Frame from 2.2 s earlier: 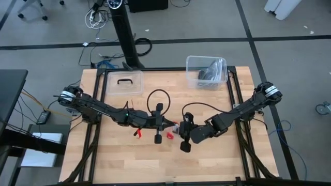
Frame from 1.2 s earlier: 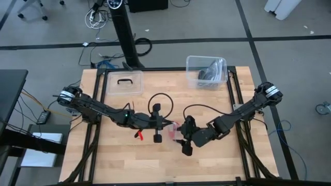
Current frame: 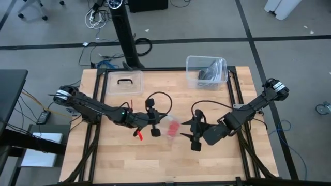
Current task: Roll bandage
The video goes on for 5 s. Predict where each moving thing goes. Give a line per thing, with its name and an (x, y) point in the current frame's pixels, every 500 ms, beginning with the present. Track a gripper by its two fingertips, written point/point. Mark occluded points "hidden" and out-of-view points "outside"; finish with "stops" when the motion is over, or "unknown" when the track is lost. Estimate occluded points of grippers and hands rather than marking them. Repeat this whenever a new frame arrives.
clear plastic zip bag: (170, 127) (167, 125) (163, 123) (160, 120) (161, 120) (164, 120) (165, 119) (165, 121) (166, 120) (163, 110) (162, 107)
robot's left gripper: (167, 114)/(167, 114) (153, 112)/(153, 112) (148, 114)/(148, 114) (148, 114)/(148, 114) (148, 114)/(148, 114) (153, 115)/(153, 115) (159, 117)/(159, 117) (160, 115)/(160, 115) (160, 113)/(160, 113) (152, 107)/(152, 107) (152, 101)/(152, 101)
robot's right gripper: (180, 134)/(182, 125) (188, 125)/(189, 124) (179, 122)/(179, 119) (174, 125)/(175, 119) (173, 118)/(173, 118) (170, 116)/(170, 116) (165, 118)/(165, 118) (167, 121)/(167, 121) (172, 125)/(173, 120) (180, 128)/(180, 120) (178, 137)/(176, 130)

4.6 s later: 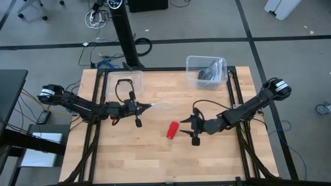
red rolled bandage: (172, 131) (172, 131) (172, 130) hidden (163, 112) (164, 109) (164, 104) (164, 99) (165, 95) stops
clear plastic zip bag: (162, 108) (162, 107) (163, 106) (163, 106) (163, 108) (163, 108) (163, 108) (163, 108) (162, 103) stops
robot's left gripper: (152, 105)/(152, 105) (152, 101)/(152, 101) (152, 104)/(152, 104) (152, 105)/(152, 105) (152, 105)/(152, 105) (153, 109)/(153, 109) (153, 109)/(153, 109) (153, 108)/(153, 108) (152, 103)/(152, 103) (155, 102)/(155, 102) (155, 99)/(155, 99)
robot's right gripper: (180, 130)/(180, 122) (177, 139)/(174, 133) (174, 135)/(169, 130) (174, 137)/(169, 132) (164, 128)/(163, 126) (159, 109)/(160, 107) (160, 107)/(160, 105) (162, 99)/(163, 97) (163, 94)/(165, 92) (165, 88)/(166, 86) (165, 87)/(166, 85)

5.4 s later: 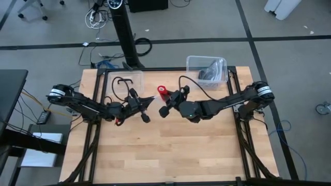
red rolled bandage: (163, 94) (161, 100) (157, 116) (160, 121) (166, 116) (167, 114) (165, 119) (165, 123) (165, 121) (165, 118) (165, 123)
clear plastic zip bag: (162, 101) (160, 101) (153, 103) (161, 107) (163, 109) (165, 113) (164, 118) (164, 121) (165, 119) (165, 117) (165, 121)
robot's left gripper: (154, 97)/(154, 97) (154, 97)/(154, 97) (158, 110)/(158, 110) (156, 115)/(156, 115) (156, 114)/(156, 114) (157, 115)/(157, 115) (158, 116)/(158, 116) stops
robot's right gripper: (162, 91)/(163, 90) (159, 98)/(160, 96) (155, 117)/(155, 115) (158, 126)/(157, 123) (165, 116)/(166, 114) (165, 114)/(165, 112) (163, 119)/(163, 115) (168, 125)/(168, 115) (183, 120)/(185, 112) (170, 119)/(172, 110) (164, 117)/(164, 112)

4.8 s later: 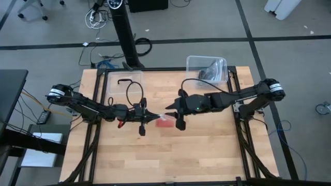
red rolled bandage: (165, 123) (165, 124) (164, 123) (163, 122) (162, 122) (161, 122) (161, 122) (162, 122) (166, 123) (175, 126) (173, 126)
clear plastic zip bag: (165, 120) (165, 121) (165, 121) (164, 120) (163, 120) (162, 120) (162, 120) (163, 120) (167, 121) (175, 124) (174, 125)
robot's right gripper: (165, 114)/(166, 110) (161, 119)/(161, 113) (162, 117)/(162, 116) (165, 117)/(165, 117) (172, 117)/(172, 117) (168, 118)/(168, 112) (165, 117)/(166, 113) (165, 117)/(165, 116) (169, 119)/(169, 118) (177, 122)/(177, 121) (175, 122)/(175, 121)

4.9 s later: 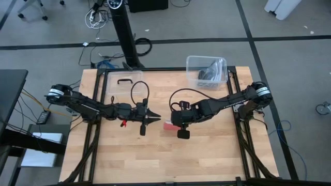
robot's left gripper: (161, 117)/(161, 119) (167, 117)/(167, 123) (171, 121)/(171, 122) (172, 120)/(172, 120) stops

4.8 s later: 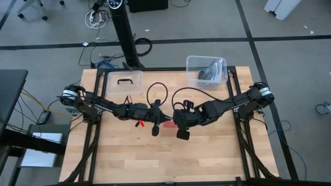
robot's right gripper: (176, 123)/(177, 118) (177, 121)/(177, 117) (177, 119)/(177, 119) (179, 121)/(180, 120) (182, 122)/(182, 121) (188, 121)/(188, 120) (181, 121)/(182, 116) (179, 118)/(181, 114) (180, 117)/(180, 115) (182, 117)/(182, 117) (183, 119)/(184, 118)

